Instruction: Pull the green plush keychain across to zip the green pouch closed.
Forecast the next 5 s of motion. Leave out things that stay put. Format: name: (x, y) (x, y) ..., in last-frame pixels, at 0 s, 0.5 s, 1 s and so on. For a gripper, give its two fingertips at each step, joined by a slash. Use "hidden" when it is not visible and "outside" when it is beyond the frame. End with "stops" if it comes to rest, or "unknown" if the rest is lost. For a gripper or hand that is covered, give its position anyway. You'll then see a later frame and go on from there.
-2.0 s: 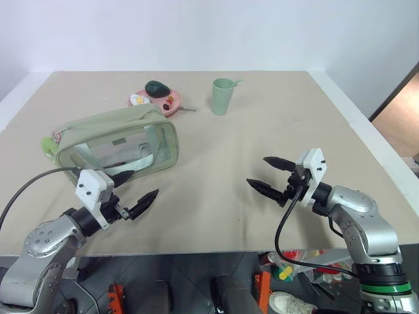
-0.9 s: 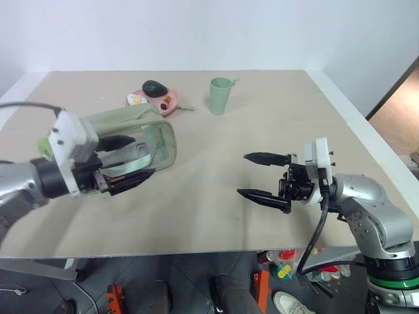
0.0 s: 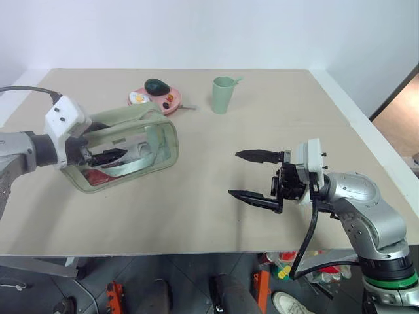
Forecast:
green zippered pouch: (116, 146) (131, 143) (171, 148) (200, 153) (208, 156) (208, 157) (209, 158) (211, 157) (226, 159) stops
green plush ring keychain: hidden hidden hidden hidden (147, 147) (147, 147) (147, 147) (150, 141) (164, 145) stops
left gripper: (110, 127)/(128, 150) (123, 130)/(135, 139) (160, 133)/(171, 149) (190, 138)/(201, 161) (185, 145)/(193, 173) (186, 152)/(197, 180) (181, 139)/(198, 170) (196, 145)/(206, 188) (179, 138)/(194, 173) (117, 139)/(140, 141) (147, 149)/(166, 152)
right gripper: (235, 154)/(228, 191) (237, 155)/(228, 192) (245, 148)/(233, 183) (254, 141)/(240, 174) (267, 130)/(253, 163) (274, 127)/(261, 159) (257, 141)/(252, 150) (258, 141)/(254, 147) (273, 142)/(269, 148) stops

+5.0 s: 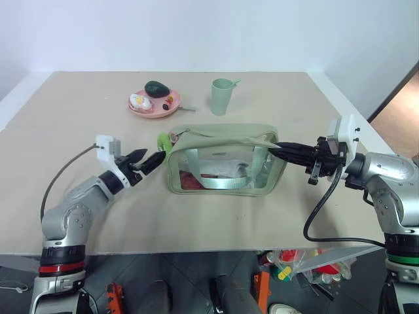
green plush ring keychain: (165, 147) (166, 145) (174, 110) (218, 105) (226, 123) (218, 134) (219, 158) stops
left gripper: (147, 149)/(166, 152) (161, 143)/(165, 145) (169, 103)/(172, 106) (214, 94)/(217, 99) (226, 110)/(229, 116) (212, 115)/(223, 132) (208, 130)/(219, 159) (167, 96)/(187, 120) (167, 138)/(183, 158) (180, 145)/(183, 148) (183, 147)/(186, 150)
right gripper: (272, 143)/(268, 149) (273, 145)/(269, 151) (275, 146)/(271, 152) (275, 147)/(271, 153) (275, 148)/(271, 154) (274, 145)/(270, 151) (272, 145)/(268, 151) (273, 148)/(269, 154) (273, 148)/(269, 154) (276, 148)/(270, 156) (244, 121)/(236, 160)

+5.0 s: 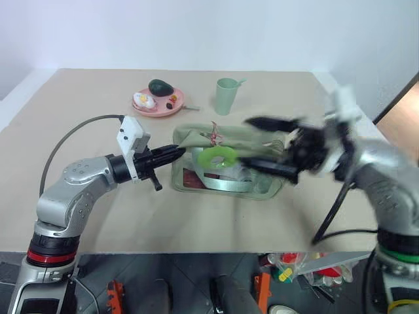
green zippered pouch: (229, 161) (230, 160) (233, 159) (235, 158) (236, 158) (237, 158) (237, 158) (236, 158) (237, 158) (236, 161) (232, 165)
green plush ring keychain: (218, 158) (219, 156) (214, 157) (210, 158) (214, 138) (248, 126) (291, 128) (312, 148) hidden (292, 176) (287, 188)
left gripper: (183, 147)/(186, 150) (184, 145)/(187, 148) (186, 146)/(189, 149) (187, 147)/(190, 150) (189, 150)/(193, 153) (190, 151)/(194, 154) (190, 151)/(193, 154) (190, 151)/(194, 154) (190, 150)/(194, 153) (176, 140)/(193, 158) (150, 144)/(172, 162)
right gripper: (244, 121)/(236, 160) (232, 152)/(224, 181) (223, 146)/(211, 175) (220, 149)/(215, 159) (228, 131)/(222, 136) (261, 118)/(256, 124) (302, 118)/(299, 124) (320, 139)/(317, 143) (293, 169)/(291, 173) (307, 138)/(292, 163) (315, 152)/(290, 168)

